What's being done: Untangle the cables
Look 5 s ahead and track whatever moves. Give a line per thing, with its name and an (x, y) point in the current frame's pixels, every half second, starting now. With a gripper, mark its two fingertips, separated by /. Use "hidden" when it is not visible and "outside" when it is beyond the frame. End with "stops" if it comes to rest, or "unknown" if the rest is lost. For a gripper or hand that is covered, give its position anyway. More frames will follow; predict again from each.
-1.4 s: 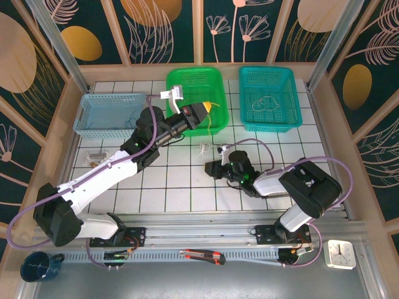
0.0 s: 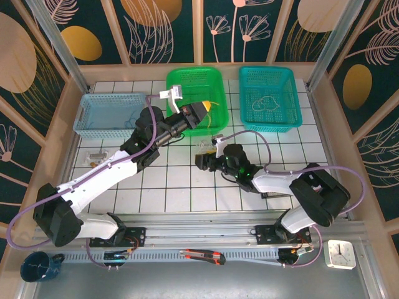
yellow cable: (209, 116) (207, 105) (205, 94) (202, 93) (197, 100) (200, 113) stops
white cable: (204, 148) (205, 153) (205, 158) (205, 161) (203, 163) (198, 167) (198, 167) (198, 167) (198, 167) (199, 166) (200, 163)
coiled white cable: (203, 149) (204, 154) (205, 159) (204, 162) (202, 164) stops
robot's left gripper: (208, 103)/(209, 103) (208, 103)/(208, 103) (207, 82)/(207, 81) (201, 69)/(201, 69) (199, 77)/(200, 76) (192, 67)/(211, 64) (183, 89)/(201, 87) (162, 124)/(180, 120) (150, 126)/(167, 120) (154, 133)/(170, 129) (165, 142)/(179, 141)
robot's right gripper: (196, 156)/(206, 153) (201, 150)/(201, 150) (205, 162)/(205, 162) (206, 167)/(206, 167) (204, 173)/(208, 172) (204, 164)/(214, 162) (209, 158)/(219, 156) (194, 161)/(201, 159) (194, 165)/(197, 165) (194, 145)/(194, 145) (199, 138)/(199, 138)

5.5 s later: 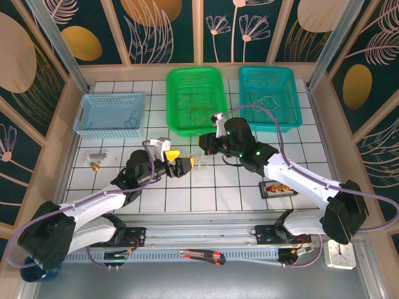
white cable: (201, 160) (200, 151) (198, 143) (200, 133) (207, 122) (213, 120) (207, 125) (204, 122) (213, 116) (228, 108) (243, 100)
coiled white cable: (201, 164) (203, 160) (205, 156) (202, 165) (207, 157) (214, 157) (207, 166) (206, 161) (204, 161) (202, 163) (201, 166)
robot's left gripper: (180, 152)/(193, 158) (190, 150)/(201, 157) (202, 153)/(207, 157) (197, 162)/(200, 164) (193, 165)/(199, 168) (191, 165)/(200, 169) (197, 165)/(206, 170) (202, 162)/(210, 166) (207, 163)/(207, 163) (199, 169)/(200, 169) (200, 165)/(200, 165)
robot's right gripper: (198, 139)/(199, 139) (196, 139)/(197, 139) (188, 124)/(188, 124) (196, 103)/(197, 103) (213, 84)/(213, 84) (213, 82)/(213, 82) (209, 82)/(209, 82) (202, 82)/(202, 82) (208, 74)/(208, 74) (281, 20)/(281, 20) (309, 9)/(309, 9)

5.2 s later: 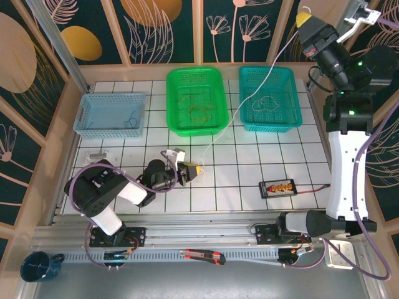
white cable: (249, 97) (244, 98) (239, 99) (226, 103) (210, 105) (213, 102) (227, 97) (245, 92) (243, 103) (212, 136) (205, 138)
coiled white cable: (200, 167) (211, 162) (222, 156) (217, 159) (204, 166) (202, 164) (189, 160) (173, 154) (164, 147) (165, 138) (170, 125)
robot's left gripper: (198, 166)/(199, 167) (194, 168)/(201, 171) (193, 168)/(202, 172) (197, 171)/(206, 176) (203, 172)/(210, 176) (206, 173)/(206, 173) (193, 167)/(193, 167) (168, 159)/(168, 159) (156, 156)/(156, 156) (157, 144)/(157, 144) (164, 126)/(164, 126)
robot's right gripper: (299, 15)/(299, 15) (255, 40)/(255, 40) (243, 47)/(243, 47) (238, 39)/(238, 39) (216, 40)/(216, 40) (218, 35)/(218, 35) (320, 4)/(320, 4) (337, 5)/(337, 5) (315, 26)/(315, 26) (250, 113)/(250, 113) (229, 141)/(229, 141)

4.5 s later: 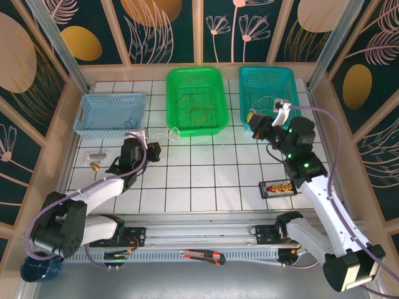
white cable: (212, 136) (205, 138) (199, 140) (192, 140) (185, 134) (191, 126) (204, 118) (218, 109) (210, 105) (212, 108) (254, 142)
coiled white cable: (165, 138) (170, 125) (176, 113) (183, 102) (198, 93) (212, 87) (210, 75) (201, 54) (175, 40) (122, 21) (111, 31)
robot's left gripper: (157, 144)/(157, 144) (164, 125)/(164, 125) (178, 111)/(178, 111) (189, 101)/(189, 101) (207, 94)/(208, 94) (223, 95)/(223, 95) (226, 97)/(227, 97) (206, 51)/(206, 51) (180, 34)/(180, 34) (119, 7)/(119, 7) (87, 24)/(88, 24)
robot's right gripper: (249, 114)/(249, 114) (229, 141)/(229, 141) (222, 142)/(222, 142) (208, 135)/(208, 135) (184, 138)/(189, 133) (183, 129)/(190, 124) (206, 112)/(206, 112) (242, 140)/(242, 140) (258, 150)/(258, 150) (275, 158)/(275, 158) (286, 162)/(286, 162)

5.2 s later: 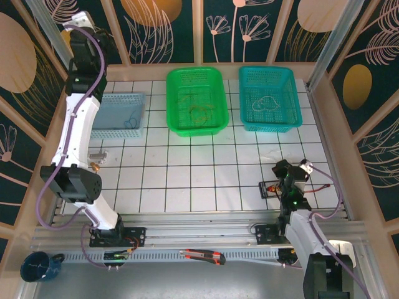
white cable: (271, 156) (261, 135) (251, 87) (266, 102) (260, 105) (257, 107) stops
coiled white cable: (106, 35) (127, 56) (146, 84) (152, 93) (176, 91) (195, 91) (204, 93) (214, 95) (221, 97) (234, 96) (254, 85)
robot's left gripper: (97, 33)/(97, 33) (129, 55)/(129, 55) (151, 83)/(151, 83) (158, 92)/(158, 92) (184, 93)/(184, 93) (201, 90)/(201, 90) (212, 92)/(213, 92) (220, 96)/(221, 96) (230, 101)/(230, 101) (227, 101)/(233, 103) (204, 105)/(222, 110)
robot's right gripper: (282, 161)/(282, 161) (267, 119)/(267, 119) (269, 53)/(269, 53) (277, 55)/(277, 55) (258, 81)/(274, 92) (257, 80)/(273, 89) (235, 103)/(246, 102) (233, 106)/(240, 102) (232, 106)/(236, 104) (242, 101)/(242, 101) (265, 82)/(265, 82)

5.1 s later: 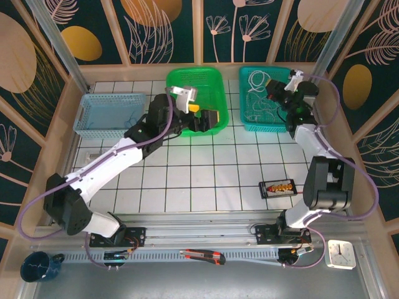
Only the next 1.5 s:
coiled white cable: (259, 82) (256, 107) stops
robot's left gripper: (199, 107)/(217, 112) (149, 110)/(170, 108) (102, 134)/(125, 125) (103, 145)/(125, 139)
robot's right gripper: (269, 81)/(269, 81) (267, 91)/(283, 99) (270, 120)/(291, 126) (269, 142)/(290, 146)

